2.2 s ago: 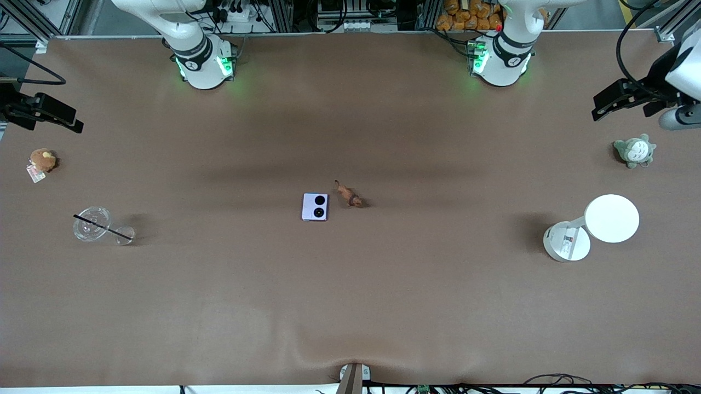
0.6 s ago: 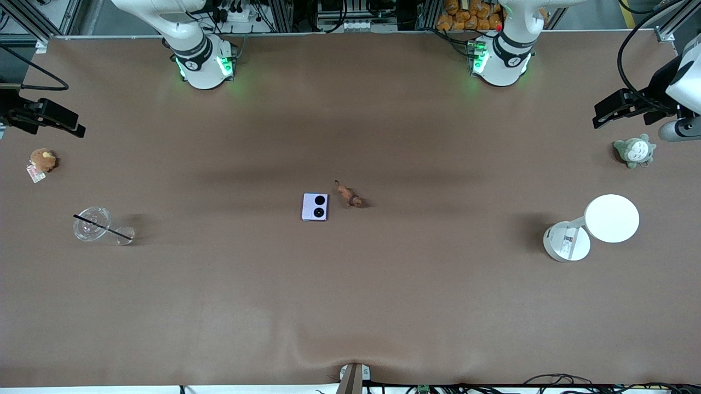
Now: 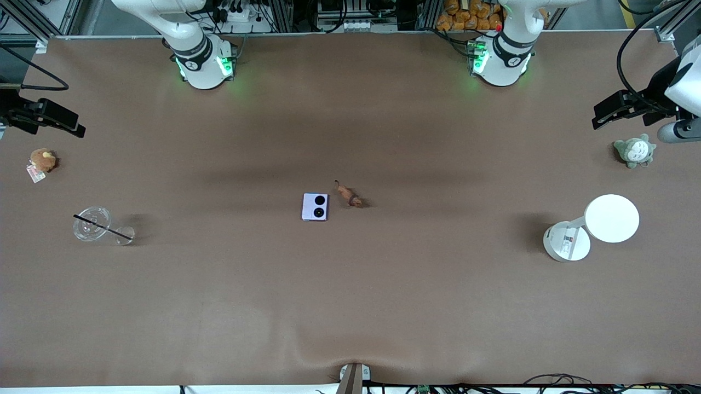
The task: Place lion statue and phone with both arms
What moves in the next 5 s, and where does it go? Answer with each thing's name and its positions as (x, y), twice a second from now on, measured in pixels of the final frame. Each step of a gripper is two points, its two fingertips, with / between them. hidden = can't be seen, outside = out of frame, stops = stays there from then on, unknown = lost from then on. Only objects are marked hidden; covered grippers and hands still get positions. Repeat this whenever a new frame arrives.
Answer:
robot's left gripper: (595, 127)/(642, 123) (594, 129)/(641, 125) (591, 133)/(636, 129) (587, 137)/(632, 133) (570, 153)/(614, 151) (546, 165)/(589, 163) (500, 177)/(540, 172) (455, 194)/(492, 186) (411, 201)/(445, 191) (368, 206)/(395, 189) (345, 206)/(368, 186)
robot's right gripper: (40, 130)/(83, 133) (38, 133)/(81, 136) (37, 133)/(81, 136) (37, 133)/(80, 136) (40, 138)/(83, 142) (42, 139)/(85, 142) (41, 140)/(83, 143) (46, 149)/(89, 152) (57, 159)/(99, 161) (62, 163)/(104, 165) (74, 173)/(113, 177)

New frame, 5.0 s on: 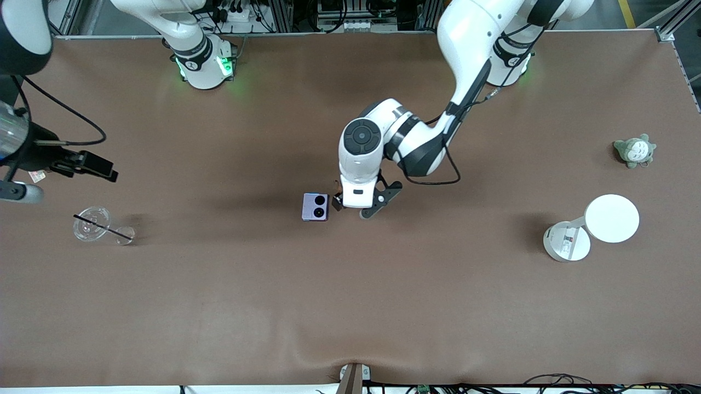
brown lion statue: hidden hidden hidden hidden hidden hidden hidden hidden (510, 238) (521, 239) (528, 243)
robot's left gripper: (344, 206)/(367, 186) (340, 206)/(361, 188) (342, 207)/(360, 192) (347, 206)/(355, 200) (369, 226)/(379, 219) (405, 236)/(416, 230) (438, 246)/(450, 242) (486, 249)/(498, 246) (504, 248)/(516, 245) (519, 254)/(530, 249) (521, 255)/(532, 251)
robot's right gripper: (76, 173)/(115, 178) (90, 184)/(128, 190) (121, 200)/(156, 209) (142, 212)/(177, 223) (159, 226)/(191, 237) (174, 224)/(207, 235) (184, 222)/(217, 232) (204, 217)/(237, 226) (242, 214)/(275, 218) (280, 216)/(310, 214) (297, 207)/(325, 205)

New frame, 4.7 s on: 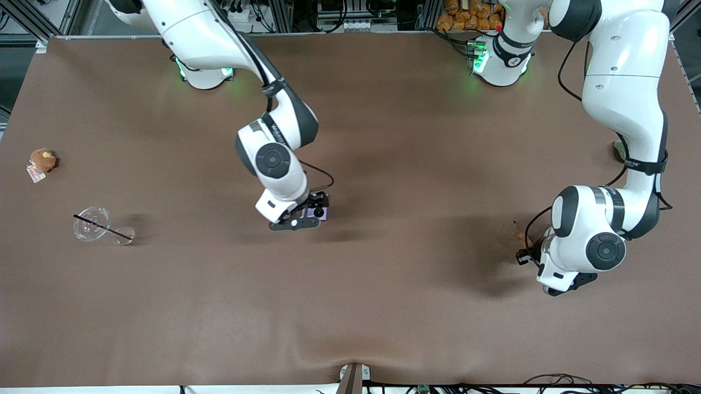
lavender flip phone: (315, 207) (315, 207) (315, 207) (315, 207) (298, 210) (221, 223) (152, 227) (160, 230) (162, 233) stops
robot's left gripper: (523, 254)/(534, 250) (524, 256)/(535, 251) (525, 256)/(537, 251) (518, 260)/(546, 249) (503, 253)/(531, 238) (502, 234)/(535, 219) (541, 218)/(580, 204) (576, 203)/(617, 192) (606, 159)/(653, 154) (615, 137)/(662, 132) (607, 125)/(654, 122)
robot's right gripper: (288, 211)/(318, 208) (298, 206)/(326, 204) (299, 207)/(326, 206) (299, 207)/(326, 206) (293, 208)/(317, 210) (208, 218)/(234, 225) (136, 225)/(162, 226) (152, 229)/(176, 230) (154, 235)/(177, 236) (151, 236)/(178, 237) (143, 243)/(171, 244)

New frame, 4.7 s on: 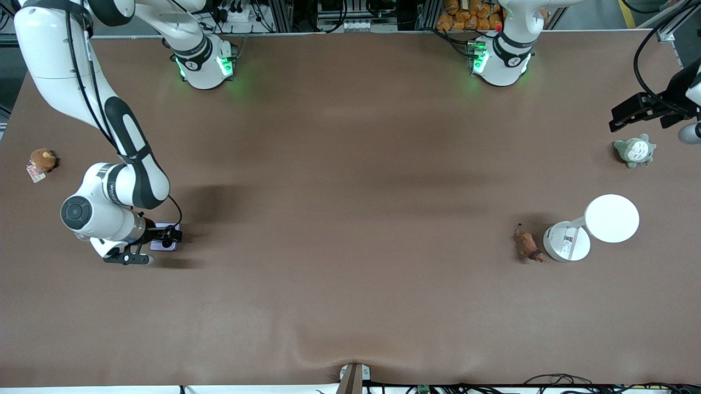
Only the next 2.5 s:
robot's left gripper: (613, 130)/(660, 126) (604, 125)/(651, 122) (602, 125)/(649, 122) (595, 125)/(641, 122) (582, 120)/(628, 118) (585, 118)/(631, 117)
robot's right gripper: (150, 237)/(177, 238) (134, 245)/(164, 245) (92, 241)/(128, 241) (47, 193)/(90, 192) (37, 141)/(80, 142) (31, 133)/(75, 134)

